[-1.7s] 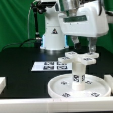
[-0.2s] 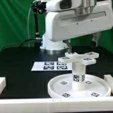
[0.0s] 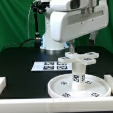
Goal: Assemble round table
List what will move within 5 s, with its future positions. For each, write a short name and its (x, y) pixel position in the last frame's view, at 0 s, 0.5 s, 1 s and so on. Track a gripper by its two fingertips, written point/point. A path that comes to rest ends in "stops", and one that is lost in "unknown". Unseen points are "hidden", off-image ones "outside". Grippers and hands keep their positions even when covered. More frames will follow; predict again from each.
white cylindrical table leg: (79, 74) (79, 74) (79, 74) (79, 74) (79, 74) (79, 74) (79, 74) (76, 74) (78, 74) stops
white round tabletop: (79, 88) (79, 88) (79, 88) (79, 88) (79, 88) (79, 88) (79, 88) (77, 88) (79, 88) stops
gripper: (76, 52)/(90, 46) (77, 53)/(85, 46) (75, 56)/(82, 50) (76, 59)/(82, 52) (76, 61)/(82, 54) (76, 60)/(81, 55) (75, 60)/(82, 55) (70, 59)/(83, 56) (73, 58)/(87, 57) (73, 57)/(86, 58) (75, 57)/(84, 59)

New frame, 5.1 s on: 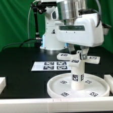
gripper: (74, 57)/(83, 59) (79, 57)/(81, 59) (82, 57)/(78, 59) (84, 56)/(77, 59) (84, 52)/(78, 55) (80, 50)/(87, 52) (77, 51)/(91, 51) (73, 52)/(94, 49) (75, 53)/(97, 49) (75, 54)/(92, 49) (74, 57)/(86, 51)

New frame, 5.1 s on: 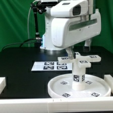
gripper: (74, 58)/(86, 52) (73, 60)/(85, 54) (72, 63)/(84, 56) (74, 62)/(82, 57) (73, 61)/(83, 57) (71, 61)/(85, 59) (73, 60)/(86, 60) (74, 59)/(85, 60) (76, 59)/(83, 61) (79, 59)/(79, 61) (82, 59)/(77, 61)

